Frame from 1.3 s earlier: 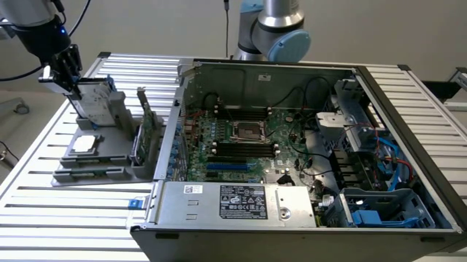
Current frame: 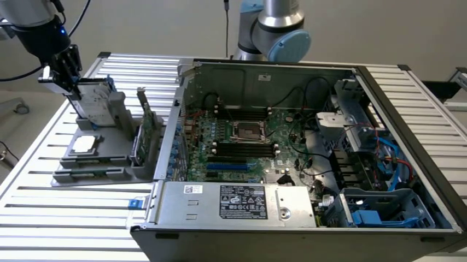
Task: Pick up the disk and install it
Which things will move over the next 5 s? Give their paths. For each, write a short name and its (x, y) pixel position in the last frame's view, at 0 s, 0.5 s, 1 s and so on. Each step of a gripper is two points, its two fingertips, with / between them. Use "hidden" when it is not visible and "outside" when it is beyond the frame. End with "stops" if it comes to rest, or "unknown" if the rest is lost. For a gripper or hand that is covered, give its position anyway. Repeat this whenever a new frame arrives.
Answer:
hard drive in blue caddy: (96, 103) (96, 103) (96, 103) (96, 103) (94, 101) (93, 97) (91, 93) (89, 88) (88, 80) (88, 71) (90, 63)
gripper: (81, 93)/(78, 99) (81, 93)/(78, 99) (80, 92)/(77, 99) (81, 92)/(78, 99) (80, 91)/(77, 97) (78, 87)/(75, 93) (75, 82)/(72, 88) (73, 77)/(70, 83) (69, 68)/(65, 75) (67, 59)/(63, 66) (70, 50)/(66, 56)

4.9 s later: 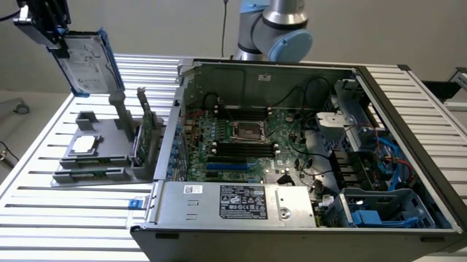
hard drive in blue caddy: (89, 64) (94, 56) (101, 48) (107, 41) (117, 37) (128, 36) (138, 35) (149, 34) (159, 34) (169, 34) (180, 35)
gripper: (69, 52)/(65, 58) (75, 43)/(71, 49) (81, 34)/(77, 40) (87, 26)/(83, 32) (96, 21)/(93, 27) (108, 19)/(105, 25) (119, 17)/(117, 23) (131, 16)/(129, 22) (142, 17)/(140, 23) (152, 17)/(150, 24) (162, 18)/(161, 25)

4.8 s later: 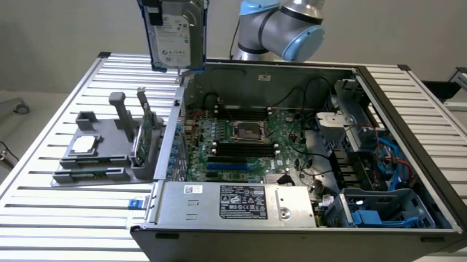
hard drive in blue caddy: (175, 34) (186, 35) (197, 36) (208, 38) (220, 39) (231, 39) (242, 38) (252, 36) (262, 34) (272, 31) (279, 36)
gripper: (158, 18)/(157, 24) (169, 19)/(168, 25) (180, 21)/(180, 27) (191, 22)/(191, 29) (201, 24)/(202, 31) (212, 24)/(213, 32) (223, 22)/(224, 30) (234, 18)/(235, 25) (245, 12)/(247, 20) (254, 11)/(257, 19) (260, 15)/(264, 23)

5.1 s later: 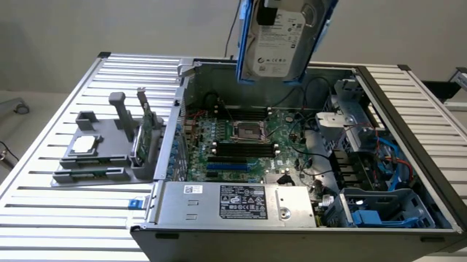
hard drive in blue caddy: (281, 36) (286, 44) (297, 51) (310, 55) (329, 60) (345, 65) (358, 72) (371, 78) (385, 84) (393, 90) (402, 96)
gripper: (262, 16)/(265, 24) (265, 24)/(269, 33) (274, 31)/(277, 40) (289, 35)/(294, 45) (307, 39)/(313, 50) (326, 44)/(332, 55) (344, 49)/(352, 60) (356, 55)/(365, 67) (364, 62)/(373, 74) (372, 68)/(381, 81) (377, 73)/(388, 86)

